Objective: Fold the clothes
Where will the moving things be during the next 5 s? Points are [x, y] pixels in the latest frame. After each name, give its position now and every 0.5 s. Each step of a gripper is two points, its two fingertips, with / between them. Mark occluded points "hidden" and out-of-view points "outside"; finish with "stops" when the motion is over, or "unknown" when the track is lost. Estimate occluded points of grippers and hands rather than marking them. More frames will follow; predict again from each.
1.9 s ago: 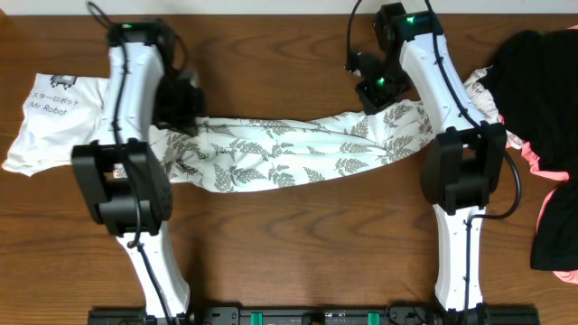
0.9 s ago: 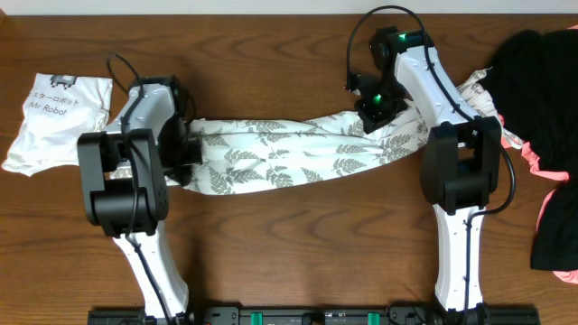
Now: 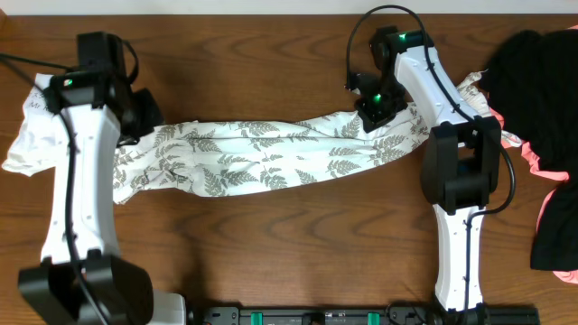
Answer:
robot's left gripper: [144, 128]/[145, 128] [163, 154]/[164, 154] [161, 171]/[162, 170] [154, 150]/[154, 150] [184, 117]/[185, 117] [199, 136]/[200, 135] stops
robot's right gripper: [367, 131]/[367, 131] [366, 130]/[367, 130] [366, 130]/[367, 130] [367, 126]/[367, 126] [392, 97]/[392, 97] [449, 105]/[451, 106] [448, 97]/[460, 104] [446, 95]/[458, 106] [447, 110]/[447, 110] [452, 106]/[457, 111] [449, 113]/[453, 117]

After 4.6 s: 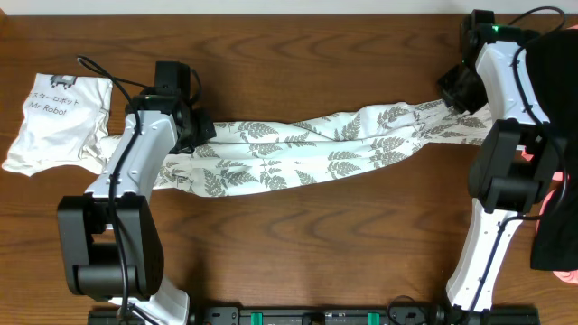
robot's right gripper: [451, 107]/[457, 112] [447, 111]/[454, 119] [439, 98]/[455, 118] [429, 80]/[453, 101] [436, 70]/[460, 88] [436, 63]/[455, 81] [426, 73]/[444, 91] [425, 72]/[442, 90] [427, 84]/[439, 96] [437, 87]/[437, 87] [445, 95]/[445, 95]

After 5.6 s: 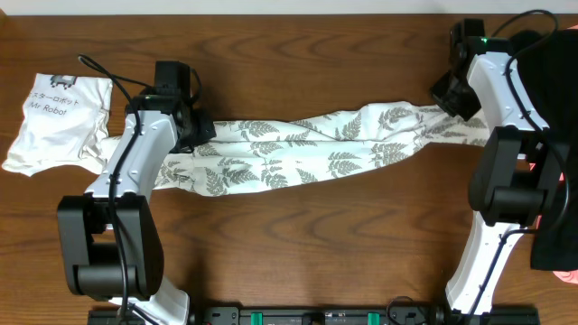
white fern-print dress: [301, 152] [302, 153] [304, 154] [306, 154] [309, 154] [314, 154] [314, 154] [314, 154] [316, 153] [321, 152] [330, 152]
robot's left gripper: [197, 138]/[202, 136] [197, 137]/[202, 135] [192, 138]/[207, 132] [199, 134]/[200, 134] [194, 148]/[195, 148] [191, 153]/[198, 151] [150, 140]/[188, 126] [133, 157]/[173, 144] [139, 173]/[177, 160] [161, 163]/[193, 148] [181, 156]/[207, 139]
robot's right gripper: [451, 113]/[451, 113] [453, 135]/[453, 135] [452, 127]/[466, 134] [460, 129]/[474, 131] [464, 130]/[477, 131] [471, 133]/[488, 135] [473, 133]/[491, 135] [473, 130]/[490, 132] [472, 128]/[489, 131] stops

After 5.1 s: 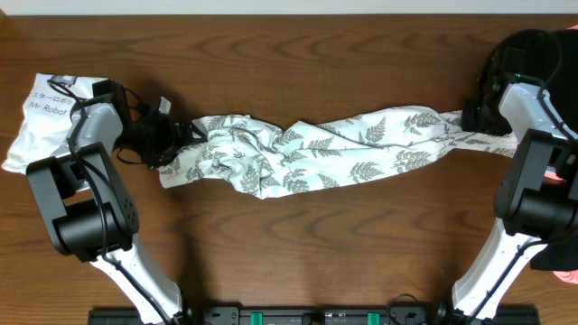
white fern-print dress: [331, 152] [328, 152] [322, 152] [322, 152] [322, 152] [318, 149] [314, 146] [307, 145] [305, 141] [318, 139] [334, 140]
robot's left gripper: [180, 156]/[206, 139] [144, 149]/[176, 130] [148, 138]/[185, 124] [148, 157]/[186, 141] [154, 165]/[190, 149] [189, 154]/[190, 153] [155, 151]/[156, 151] [131, 147]/[132, 147] [128, 116]/[129, 116] [198, 110]/[199, 110] [248, 117]/[249, 117]
robot's right gripper: [470, 126]/[487, 128] [469, 125]/[479, 126] [435, 100]/[459, 99] [401, 113]/[424, 108] [399, 126]/[421, 121] [399, 126]/[421, 121] [398, 124]/[420, 119] [380, 114]/[402, 110] [364, 89]/[388, 81] [395, 87]/[423, 81] [400, 89]/[428, 84]

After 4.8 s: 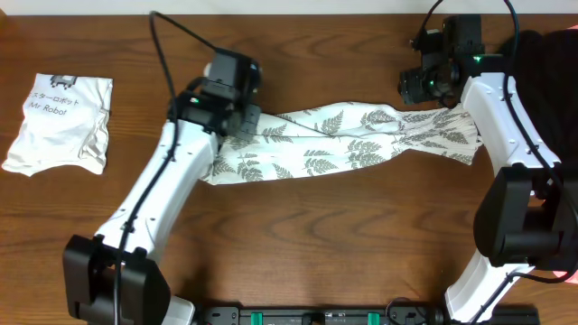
white fern-print dress: [331, 140] [338, 140] [350, 139] [352, 140] [350, 141] [336, 140] [315, 138] [321, 135] stops
robot's left gripper: [235, 114]/[236, 114] [262, 117]/[263, 117] [286, 126]/[287, 127] [300, 129]/[301, 129] [297, 130]/[298, 131] [241, 104]/[242, 104] [216, 97]/[216, 97] [265, 106]/[266, 106] [289, 119]/[290, 119] [299, 113]/[324, 127] [279, 99]/[298, 104]
robot's right gripper: [400, 88]/[428, 83] [400, 90]/[428, 85] [401, 91]/[429, 86] [400, 99]/[427, 94] [405, 120]/[433, 118] [383, 134]/[409, 130] [347, 131]/[373, 123] [345, 128]/[371, 120] [344, 128]/[371, 120] [344, 129]/[372, 121] [360, 113]/[392, 105]

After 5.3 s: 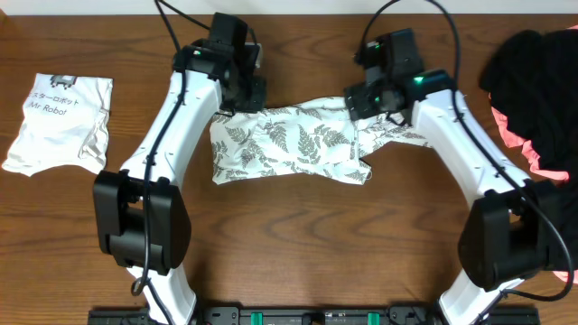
white fern-print dress: [322, 137] [322, 137] [322, 137] [322, 137] [322, 137] [322, 137] [321, 137] [319, 137] [321, 135] [357, 125] [379, 120]
robot's left gripper: [252, 102]/[259, 103] [244, 120]/[250, 120] [239, 122]/[245, 123] [207, 120]/[232, 118] [174, 125]/[206, 117] [169, 123]/[203, 114] stops
robot's right gripper: [345, 103]/[376, 93] [329, 128]/[335, 125] [323, 125]/[336, 120] [393, 87]/[428, 88] [420, 110]/[448, 114] [429, 101]/[469, 107] [421, 107]/[458, 112] [413, 115]/[437, 119] [432, 111]/[432, 111] [478, 83]/[478, 83] [429, 62]/[429, 62]

